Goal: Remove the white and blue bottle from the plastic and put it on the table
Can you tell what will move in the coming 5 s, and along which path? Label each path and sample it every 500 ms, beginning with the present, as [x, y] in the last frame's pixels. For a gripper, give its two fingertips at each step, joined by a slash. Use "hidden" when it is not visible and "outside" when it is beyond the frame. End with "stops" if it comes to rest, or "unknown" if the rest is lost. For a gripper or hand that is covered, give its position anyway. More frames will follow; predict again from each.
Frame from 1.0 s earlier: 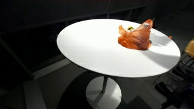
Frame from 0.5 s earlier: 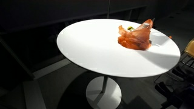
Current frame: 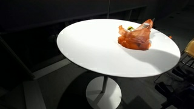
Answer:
white and blue bottle: [143, 32] [143, 32] [143, 32] [143, 32] [143, 32] [143, 32] [144, 33] [144, 33] [143, 33] [142, 28] [144, 16]
black robot gripper: outside outside outside outside outside [136, 21]/[145, 21] [138, 23]/[146, 23] [141, 25]/[148, 24] [143, 27]/[148, 26] [145, 21]/[148, 20] [149, 8]/[152, 8]

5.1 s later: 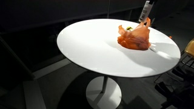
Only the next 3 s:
white and blue bottle: [145, 12] [154, 5] [157, 12] [151, 23] [148, 27] [146, 28] [146, 28]
black robot gripper: [151, 4]/[153, 3] outside [161, 5]/[164, 4] [154, 16]/[157, 15] [151, 20]/[154, 19] [149, 16]/[156, 16] [150, 12]/[158, 12]

